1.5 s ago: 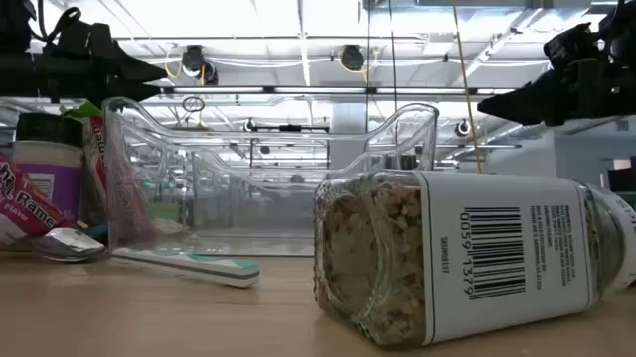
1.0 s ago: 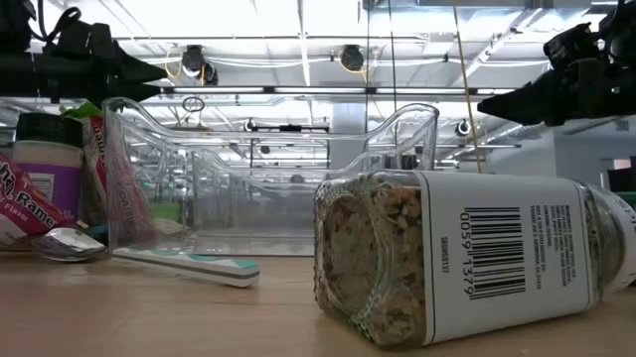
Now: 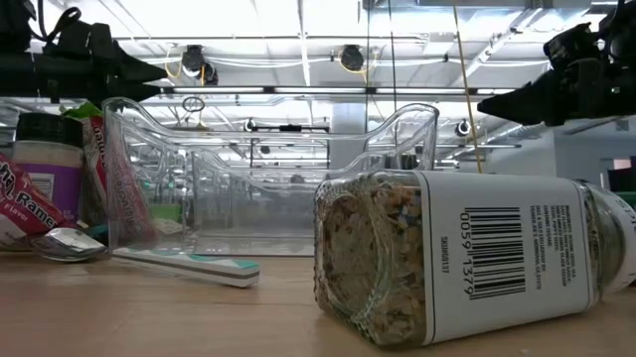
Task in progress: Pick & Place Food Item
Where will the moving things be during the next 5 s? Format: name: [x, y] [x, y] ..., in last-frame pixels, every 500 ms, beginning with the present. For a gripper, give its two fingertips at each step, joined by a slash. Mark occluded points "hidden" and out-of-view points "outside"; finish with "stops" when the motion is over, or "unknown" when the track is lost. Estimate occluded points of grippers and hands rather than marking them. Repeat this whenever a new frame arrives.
robot's left gripper: [163, 87]/[169, 72] [163, 87]/[169, 72] [163, 87]/[169, 72] [163, 87]/[169, 72] [163, 87]/[169, 72] [163, 87]/[169, 72] [163, 88]/[169, 71] [161, 89]/[168, 72] [169, 69]/[164, 48] outside [192, 61]/[181, 32]
robot's right gripper: [484, 131]/[479, 132] [484, 131]/[479, 132] [484, 131]/[479, 132] [484, 131]/[479, 132] [482, 118]/[478, 124] [482, 117]/[478, 123] [481, 115]/[478, 121] [481, 110]/[478, 118] [484, 92]/[478, 101] [478, 60]/[468, 80] [464, 65]/[452, 86]

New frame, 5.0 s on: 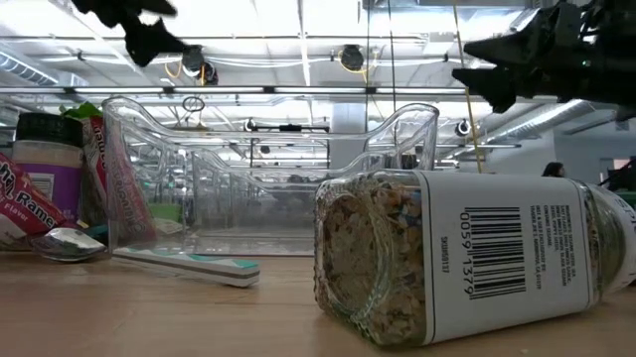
pink and green ramen packet: [111, 176] [111, 176] [111, 176] [111, 176] [111, 176] [113, 176] [113, 176] [124, 155] [150, 103] [177, 52] [245, 69]
robot's left gripper: [192, 61]/[181, 32] [161, 89]/[145, 70] [160, 90]/[139, 66] [137, 85]/[90, 64] [138, 117]/[85, 112] [136, 126]/[92, 129] [127, 127]/[97, 129] [100, 130]/[98, 131] [139, 52]/[139, 52] [190, 5]/[190, 5] [269, 38]/[268, 38]
robot's right gripper: [464, 65]/[452, 86] [457, 72]/[446, 92] [470, 59]/[450, 83] [488, 45]/[459, 72] [479, 75]/[453, 100] [477, 86]/[451, 109] [475, 87]/[450, 109] [469, 90]/[448, 112] [469, 88]/[447, 110] [469, 49]/[447, 77] [480, 26]/[449, 54]

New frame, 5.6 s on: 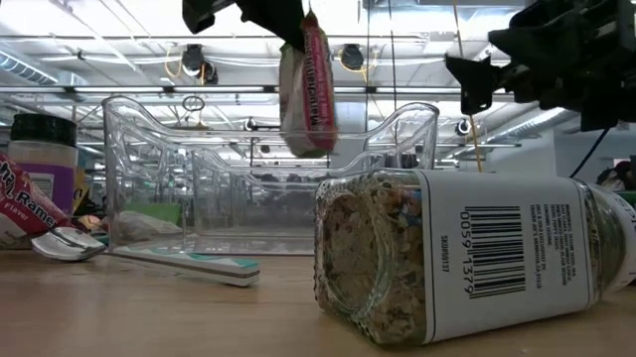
pink and green ramen packet: [308, 88] [315, 67] [340, 90] [343, 123] [351, 132] [364, 135] [370, 145] [369, 152] [374, 154] [380, 157] [386, 160]
robot's left gripper: [311, 46]/[311, 46] [324, 15]/[324, 16] [338, 50]/[337, 50] [346, 92]/[346, 92] [357, 92]/[357, 92] [363, 116]/[363, 116] [371, 103]/[371, 104] [372, 114]/[371, 115] [381, 110]/[371, 115] [402, 96]/[384, 107] [367, 5]/[362, 14]
robot's right gripper: [491, 36]/[450, 64] [490, 49]/[451, 79] [493, 73]/[453, 98] [495, 88]/[455, 110] [492, 87]/[452, 106] [484, 91]/[448, 110] [485, 93]/[448, 112] [485, 95]/[448, 113] [486, 99]/[449, 118] [487, 102]/[450, 120] [488, 105]/[451, 124]

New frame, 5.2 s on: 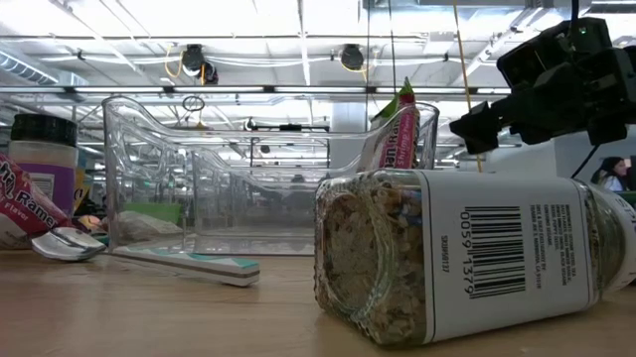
robot's left gripper: outside outside [182, 41]/[177, 32] [132, 52]/[130, 32] [105, 73]/[110, 62] [47, 100]/[62, 90] [34, 107]/[57, 87] [60, 112]/[82, 92] [68, 119]/[86, 101] [63, 132]/[71, 115] [60, 131]/[67, 116]
robot's right gripper: [489, 106]/[452, 125] [488, 105]/[451, 124] [485, 97]/[449, 116] [481, 72]/[445, 91] [480, 58]/[445, 73] [468, 76]/[438, 89] [468, 79]/[438, 90] [468, 82]/[438, 93] stops

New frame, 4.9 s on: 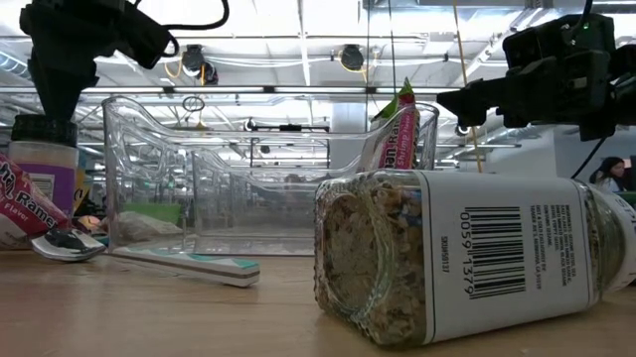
spice bottle with purple label: [42, 180] [42, 180] [39, 180] [36, 179] [24, 172] [17, 162] [11, 148] [94, 72] [171, 68] [240, 87] [276, 85]
red ramen packet: [20, 203] [20, 203] [20, 203] [19, 203] [15, 205] [8, 208] stops
robot's left gripper: [60, 131]/[67, 116] [58, 135]/[63, 121] [22, 158]/[26, 150] [32, 159]/[34, 150] [9, 151]/[4, 134] [5, 143]/[4, 122] outside [99, 55]/[106, 23] [205, 45]/[212, 19] [253, 89]/[255, 71] [264, 83]/[266, 65]
robot's right gripper: [469, 87]/[438, 97] [469, 87]/[438, 97] [469, 88]/[438, 98] [469, 88]/[438, 98] [469, 88]/[438, 98] [468, 85]/[438, 95] [468, 82]/[438, 92] [468, 78]/[438, 88] [453, 52]/[425, 66] [384, 46]/[365, 64] [321, 46]/[305, 68]

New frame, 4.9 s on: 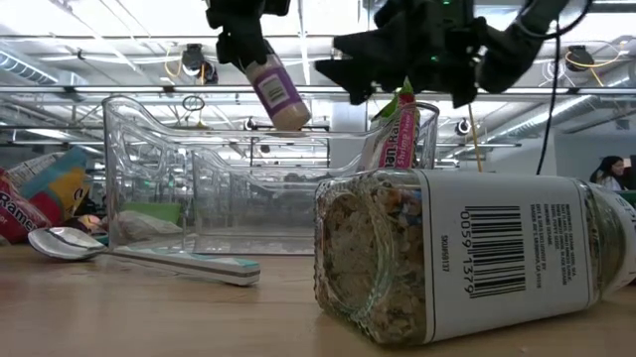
spice bottle with purple label: [274, 85] [281, 84] [300, 76] [311, 72] [313, 70] [313, 68] [312, 67] [312, 66] [312, 64] [312, 48] [318, 14]
robot's left gripper: [264, 83]/[267, 65] [272, 80]/[275, 63] [287, 72]/[289, 56] [297, 67]/[300, 51] [300, 65]/[302, 49] [300, 63]/[302, 47] [298, 65]/[300, 47] [298, 65]/[301, 47] [300, 61]/[303, 37] [267, 13]/outside [254, 41]/[260, 23]
robot's right gripper: [330, 43]/[314, 65] [300, 59]/[292, 77] [300, 63]/[292, 82] [302, 73]/[294, 91] [301, 74]/[294, 88] [296, 56]/[290, 71] [294, 52]/[288, 67] [295, 48]/[288, 62] [296, 47]/[289, 61] [295, 39]/[289, 53] outside

